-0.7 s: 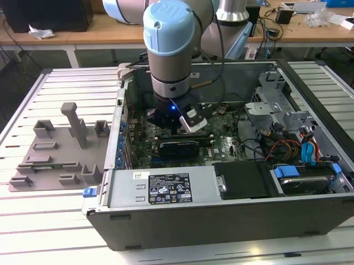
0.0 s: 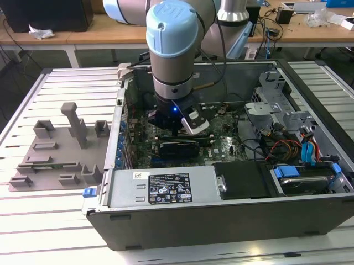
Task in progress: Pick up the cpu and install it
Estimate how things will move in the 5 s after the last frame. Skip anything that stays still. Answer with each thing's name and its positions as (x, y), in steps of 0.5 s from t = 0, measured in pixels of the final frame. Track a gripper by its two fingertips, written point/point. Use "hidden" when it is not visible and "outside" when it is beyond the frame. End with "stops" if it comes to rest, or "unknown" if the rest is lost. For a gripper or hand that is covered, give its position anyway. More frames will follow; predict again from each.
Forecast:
gripper: (175, 134)/(175, 134) (174, 134)/(173, 134) (173, 132)/(173, 132) (173, 132)/(172, 132) (173, 132)/(172, 132) (171, 132)/(171, 132) (170, 132)/(170, 132) (170, 131)/(170, 131) (170, 127)/(170, 127) (172, 129)/(172, 129) (183, 129)/(183, 129)

